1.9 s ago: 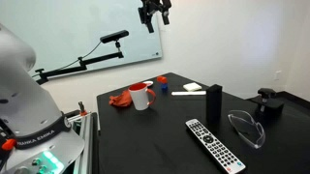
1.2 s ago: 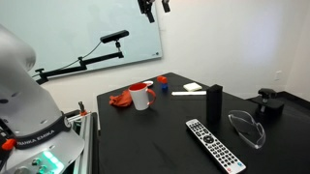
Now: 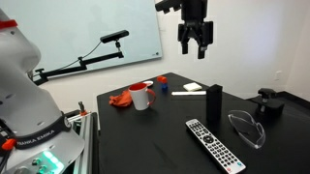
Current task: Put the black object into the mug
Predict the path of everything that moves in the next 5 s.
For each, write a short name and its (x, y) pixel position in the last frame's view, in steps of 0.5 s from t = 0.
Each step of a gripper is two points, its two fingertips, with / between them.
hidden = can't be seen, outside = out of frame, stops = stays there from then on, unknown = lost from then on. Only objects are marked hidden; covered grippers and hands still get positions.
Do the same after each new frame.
gripper: (201, 59)/(186, 55) (204, 66)/(186, 61) (206, 66)/(185, 64) (214, 75)/(191, 74) (222, 85)/(198, 81) (222, 88)/(199, 83) (224, 91)/(201, 85) (227, 92)/(204, 85) (223, 92)/(201, 85) (223, 95)/(202, 87) (218, 96)/(207, 92)

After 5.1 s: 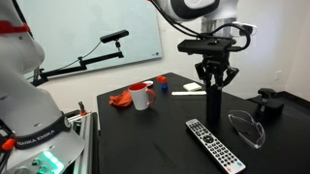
black rectangular box: (214, 103) (210, 88) (191, 78) (170, 68) (149, 58) (144, 62) (139, 66) (138, 70) (138, 73) (138, 74) (140, 82)
gripper: (217, 95)/(209, 93) (215, 83)/(207, 81) (176, 38)/(169, 39) (156, 33)/(149, 35) (151, 47)/(144, 49) (144, 52)/(138, 53) (142, 55)/(135, 56) (140, 59)/(133, 60) (140, 62)/(134, 63) (141, 63)/(134, 64) (143, 62)/(131, 64)

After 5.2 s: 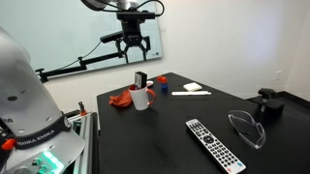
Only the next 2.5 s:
gripper: (145, 61)/(129, 63) (146, 59)/(128, 62) (171, 45)/(150, 50) (208, 49)/(180, 52) (206, 48)/(180, 50) (206, 48)/(180, 50)

